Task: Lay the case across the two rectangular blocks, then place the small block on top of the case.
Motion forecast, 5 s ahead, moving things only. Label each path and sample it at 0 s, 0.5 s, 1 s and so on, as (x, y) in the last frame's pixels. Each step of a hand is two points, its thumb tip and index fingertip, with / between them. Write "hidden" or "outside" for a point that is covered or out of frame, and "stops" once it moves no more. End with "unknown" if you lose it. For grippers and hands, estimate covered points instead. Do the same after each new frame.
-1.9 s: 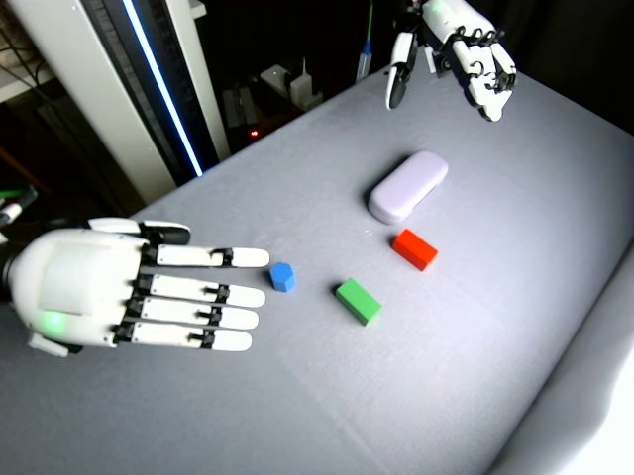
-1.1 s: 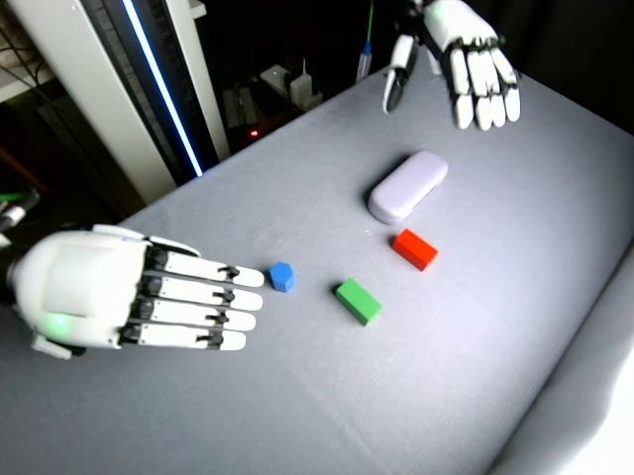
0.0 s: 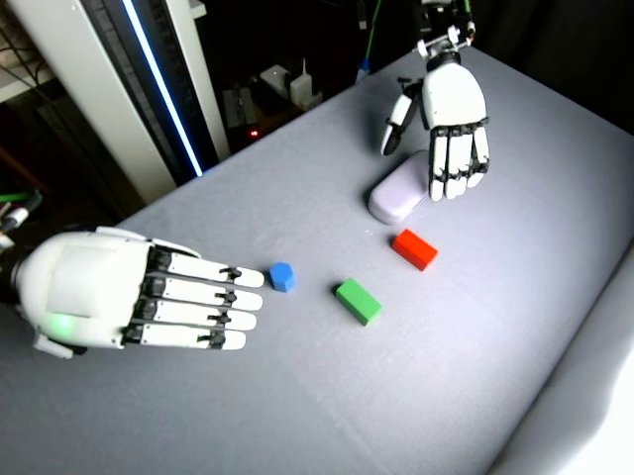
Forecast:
lavender glasses case: (408, 187) (408, 187) (391, 178) (404, 157) (398, 202) (392, 247) (389, 268) (387, 262) stops
right robot hand: (385, 152)/(436, 198) (385, 164)/(438, 210) (387, 158)/(419, 197) (403, 137)/(445, 175) (395, 177)/(439, 221) (387, 218)/(432, 268) (383, 239)/(427, 290) (379, 236)/(421, 284) (378, 233)/(420, 282) (370, 227)/(426, 281) (371, 186)/(443, 221)

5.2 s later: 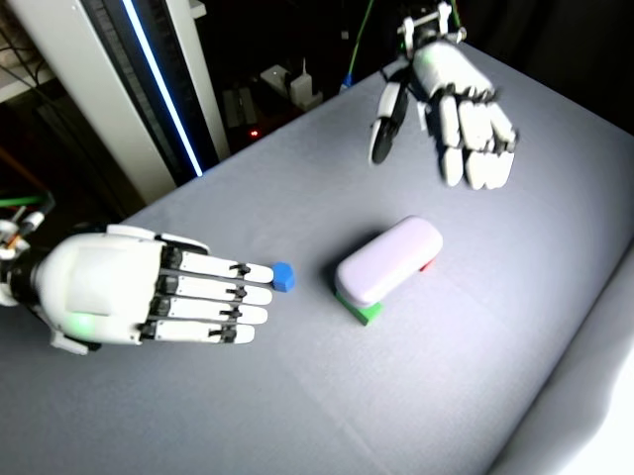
left robot hand: (208, 251)/(271, 275) (226, 255)/(309, 261) (243, 263)/(319, 266) (260, 273)/(321, 276) (271, 274)/(303, 276) (272, 274)/(293, 274) (287, 241)/(314, 238) (327, 248)/(353, 245) (367, 254)/(391, 252) (375, 257)/(399, 254) (374, 259)/(404, 253)
right robot hand: (374, 161)/(452, 183) (384, 122)/(464, 120) (388, 114)/(470, 108) (392, 114)/(474, 110) (390, 114)/(474, 111) (389, 115)/(469, 115) (388, 117)/(468, 116) (387, 118)/(466, 120) (387, 119)/(464, 124) stops

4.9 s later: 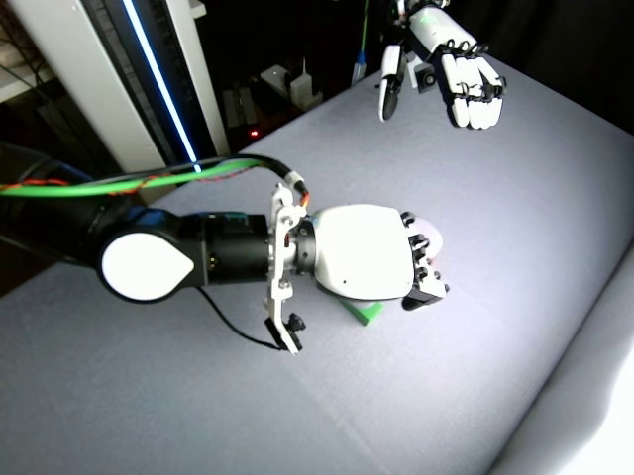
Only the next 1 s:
left robot hand: (375, 259)/(399, 255) (369, 259)/(421, 241) (381, 200)/(477, 148)

